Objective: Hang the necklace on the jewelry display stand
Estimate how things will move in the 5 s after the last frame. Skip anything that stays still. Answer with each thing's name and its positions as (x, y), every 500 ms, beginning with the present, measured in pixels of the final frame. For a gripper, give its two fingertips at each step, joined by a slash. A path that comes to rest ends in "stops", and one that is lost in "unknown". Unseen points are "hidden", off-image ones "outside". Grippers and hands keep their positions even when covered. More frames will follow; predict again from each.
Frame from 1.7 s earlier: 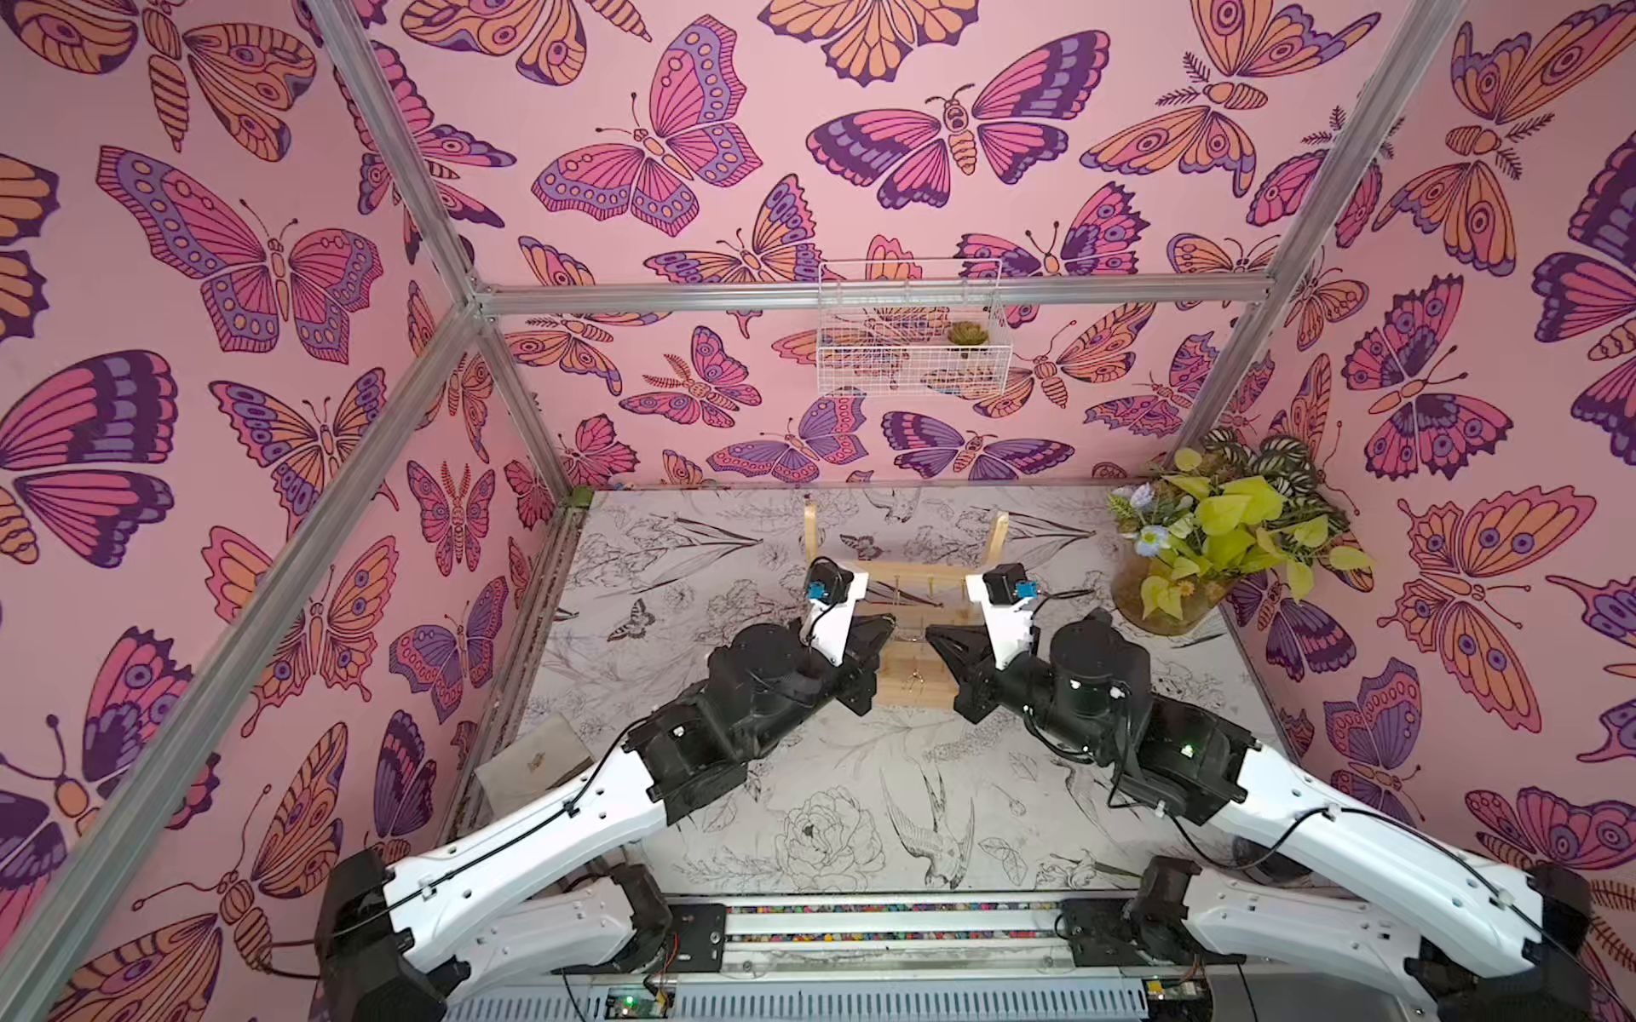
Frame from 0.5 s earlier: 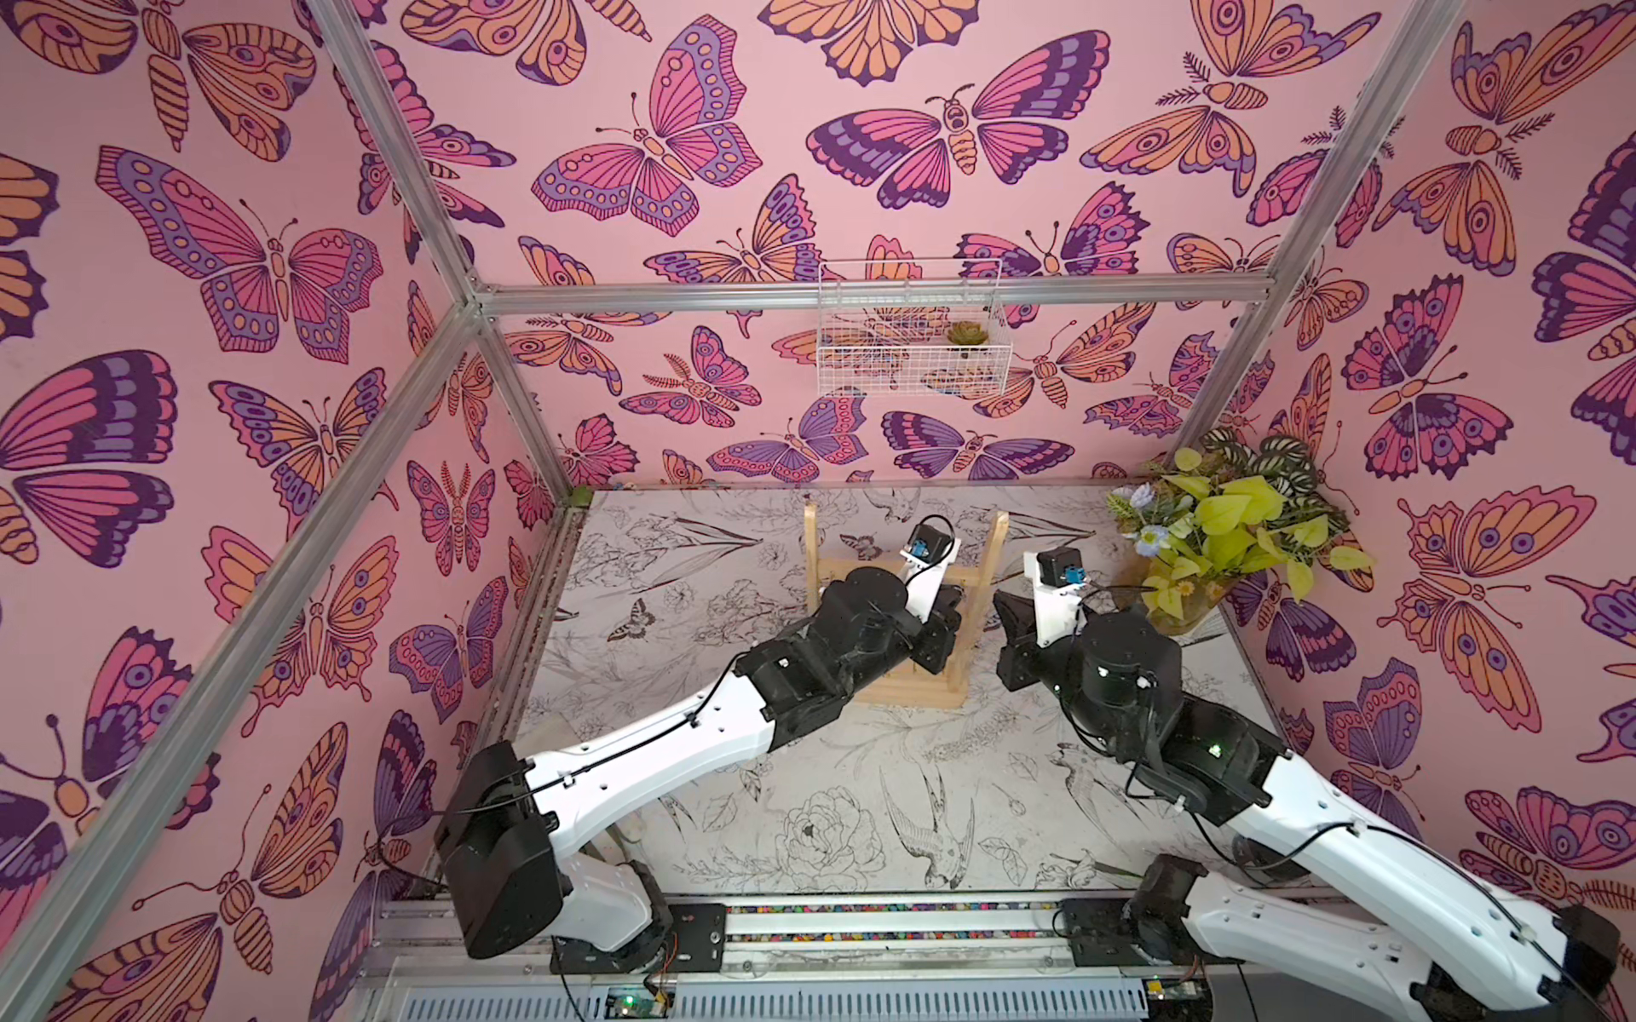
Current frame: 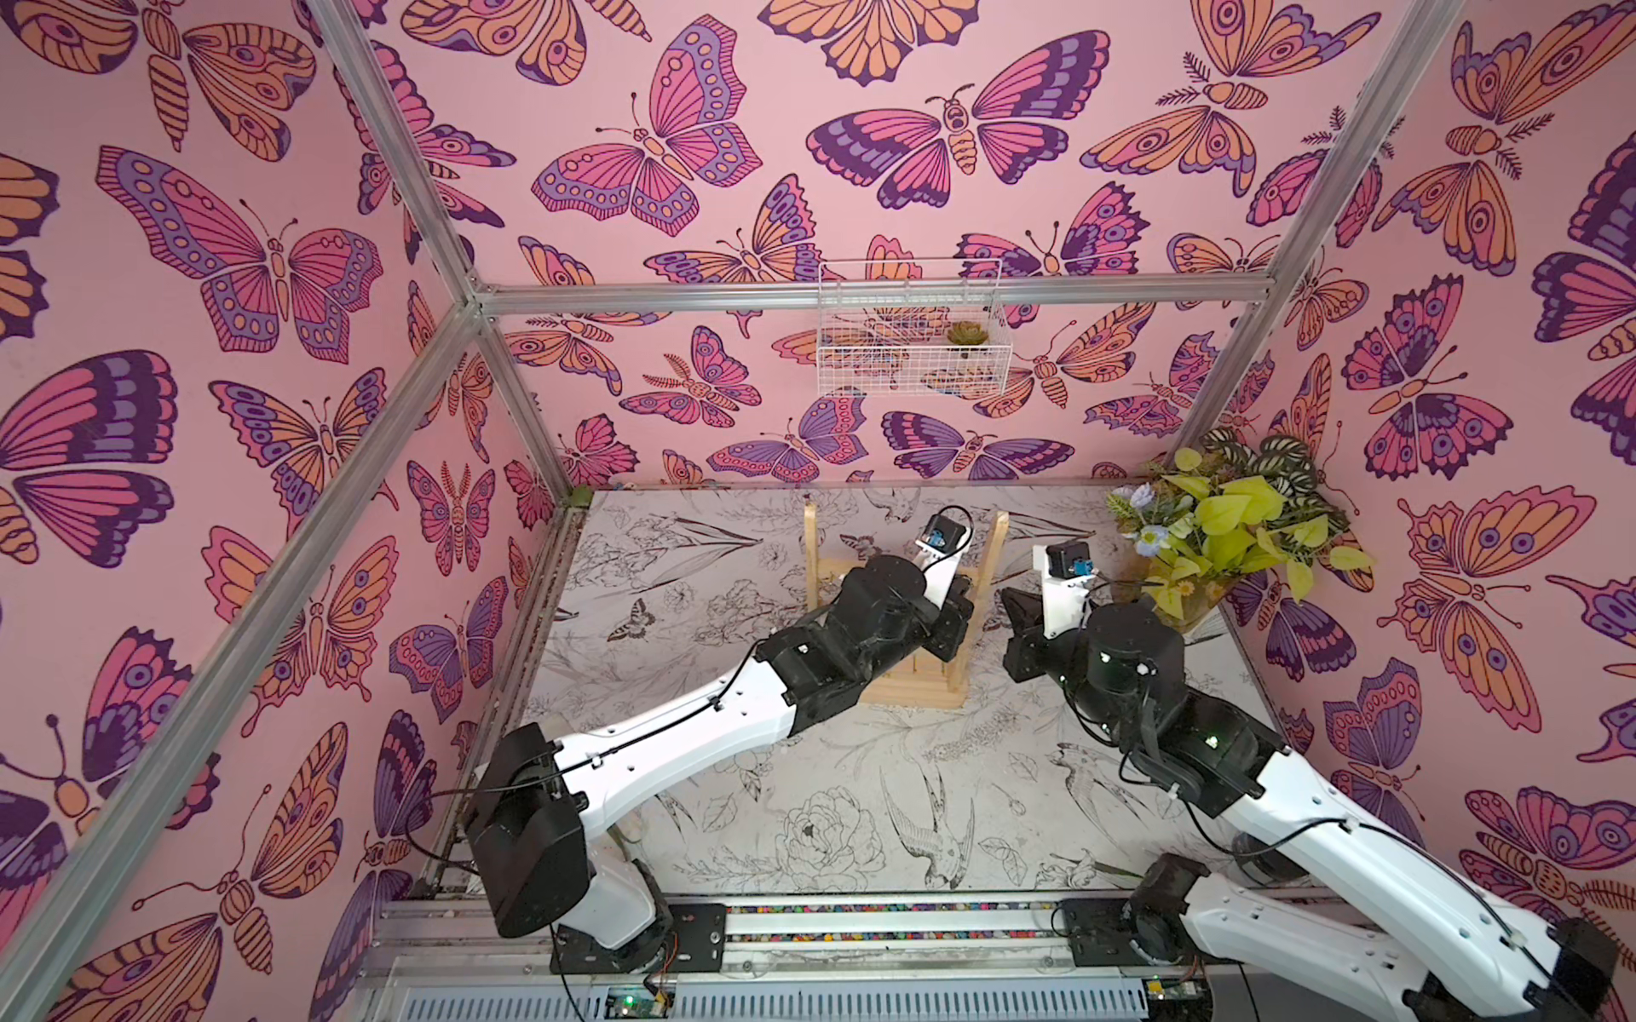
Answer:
robot's left gripper: (970, 583)/(970, 583) (962, 582)/(962, 582) (963, 581)/(963, 581) (953, 583)/(969, 591) (949, 575)/(969, 587) (909, 607)/(936, 621) (898, 682)/(922, 693) (928, 650)/(946, 657) (942, 642)/(955, 647) (950, 637)/(962, 642) (957, 638)/(960, 639)
robot's right gripper: (1005, 593)/(1006, 593) (996, 596)/(996, 596) (996, 596)/(996, 595) (993, 608)/(994, 608) (993, 610)/(993, 610) (988, 613)/(988, 613) (977, 621)/(977, 621) stops

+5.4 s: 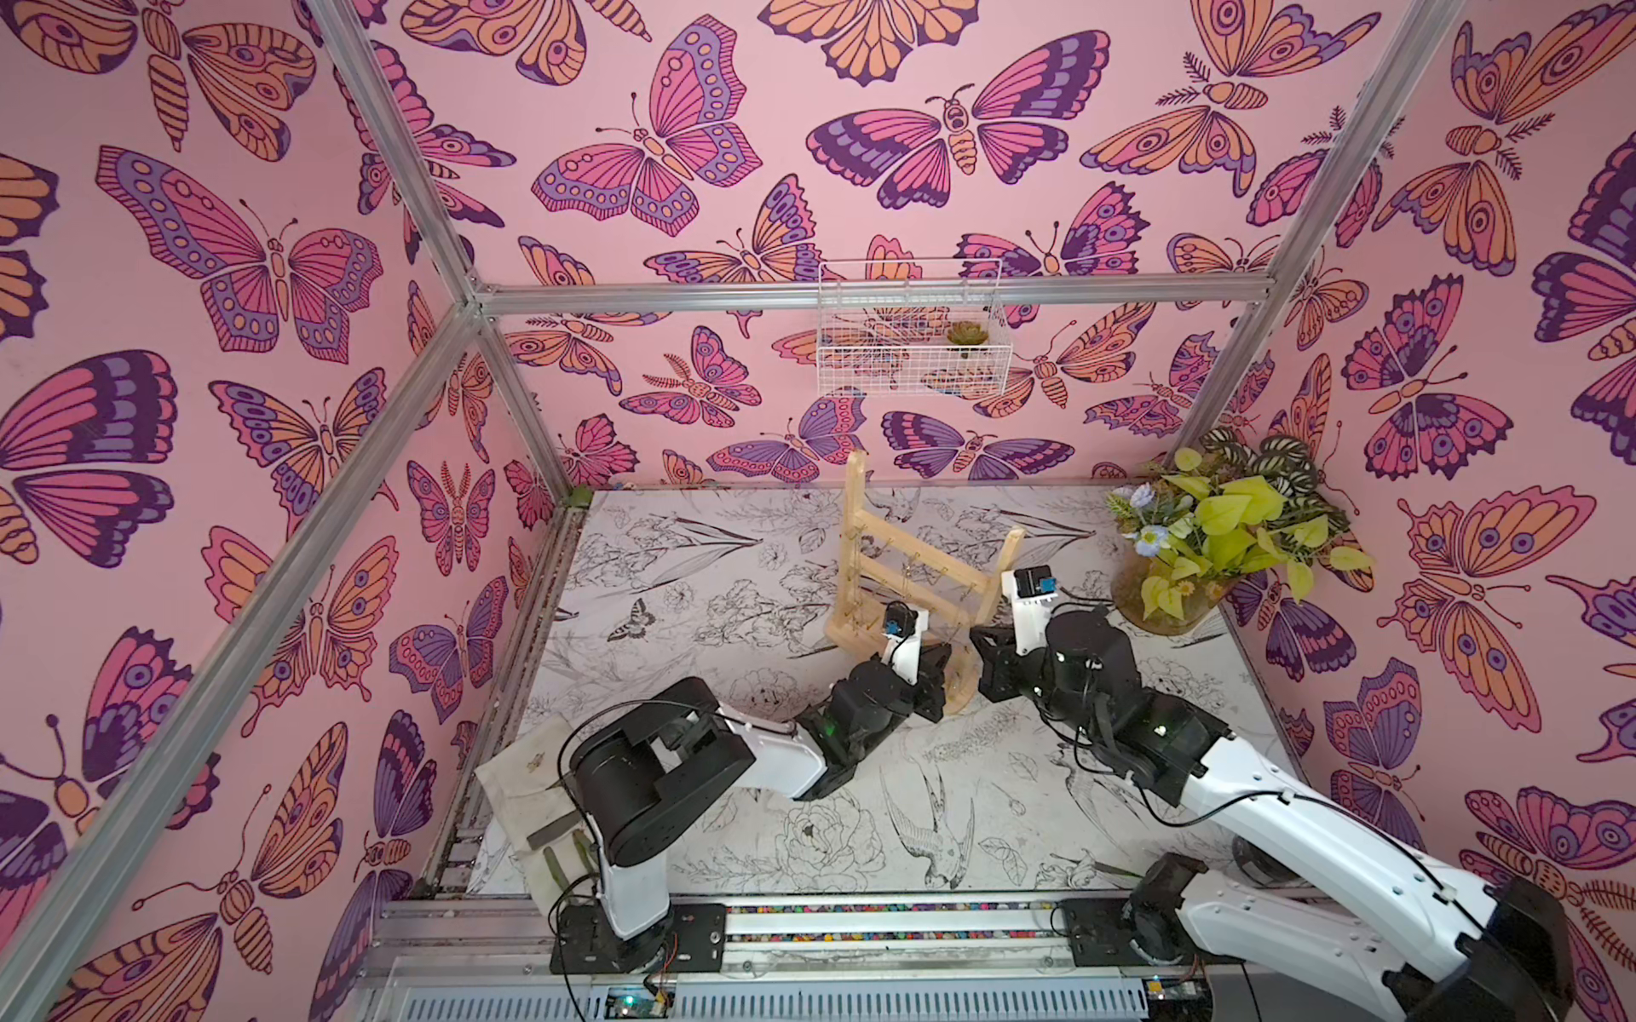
robot's right gripper: (974, 632)/(974, 632) (973, 634)/(973, 634) (971, 647)/(971, 647) (969, 649)/(969, 649) (969, 651)/(969, 651) (966, 649)/(966, 649) (969, 647)/(969, 647) (968, 645)/(978, 644) (979, 645)/(993, 644) stops

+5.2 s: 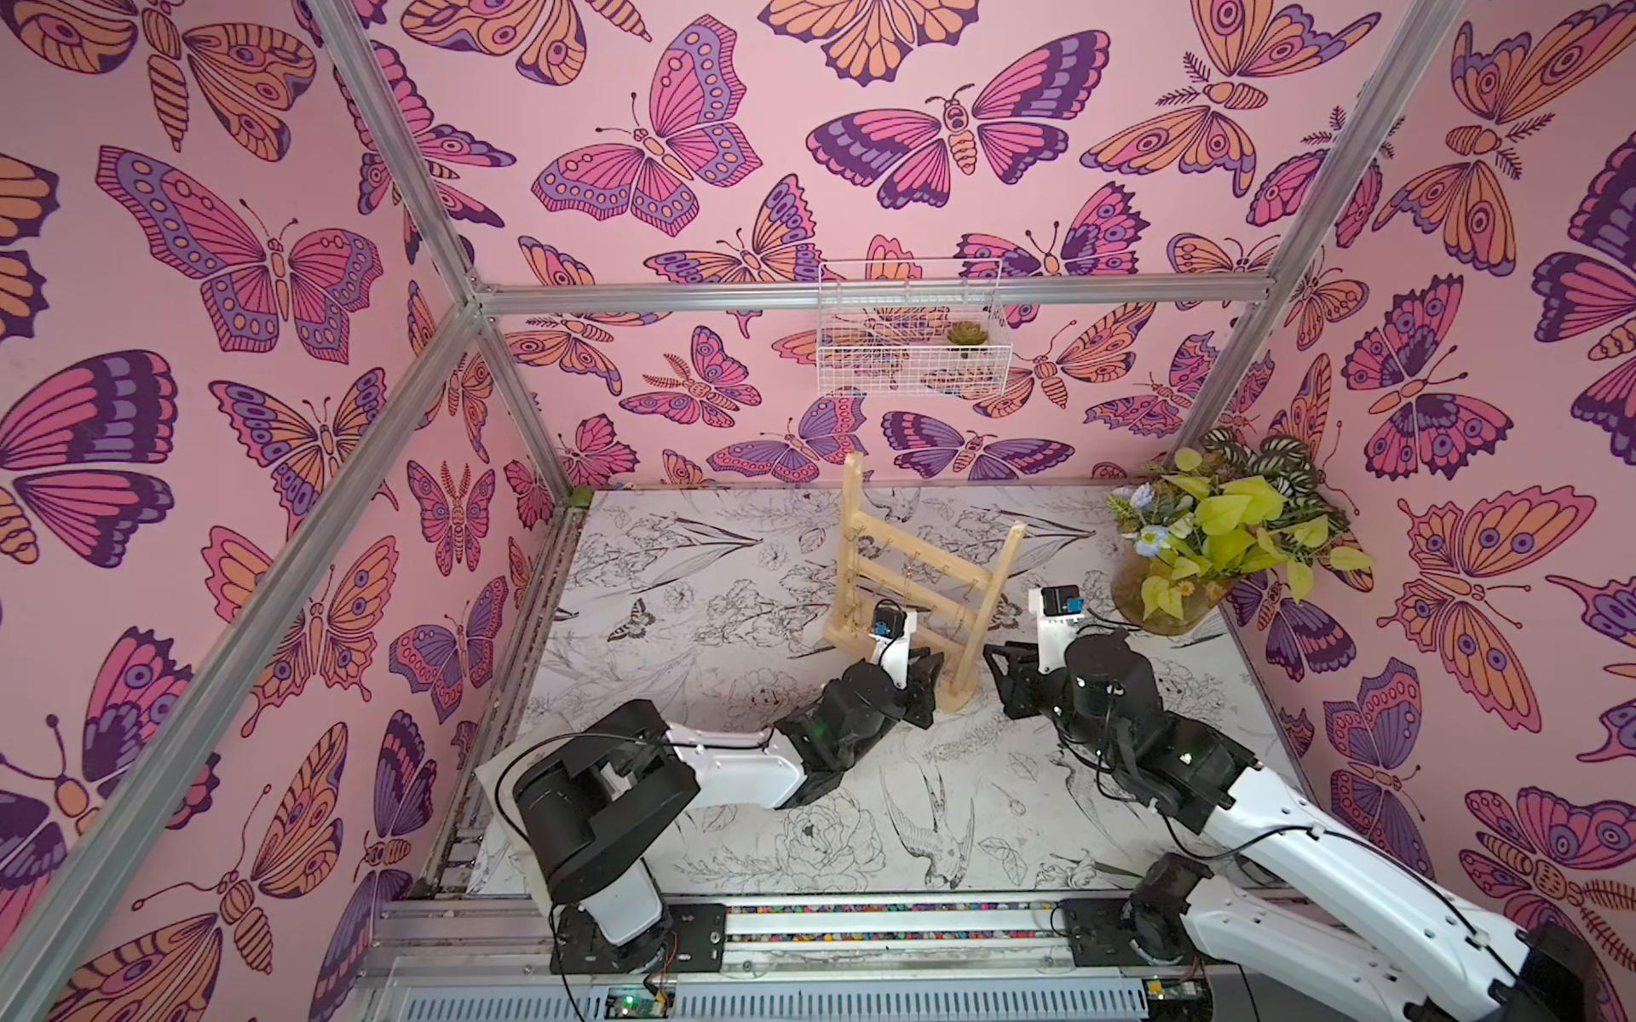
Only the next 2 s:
robot's left gripper: (932, 653)/(944, 657) (836, 635)/(854, 636) (655, 629)/(719, 608) (596, 656)/(660, 641) (644, 635)/(705, 634)
robot's right gripper: (987, 649)/(1006, 647) (995, 659)/(1032, 657) (1069, 644)/(1139, 657) (1091, 636)/(1158, 649) (1088, 616)/(1153, 628)

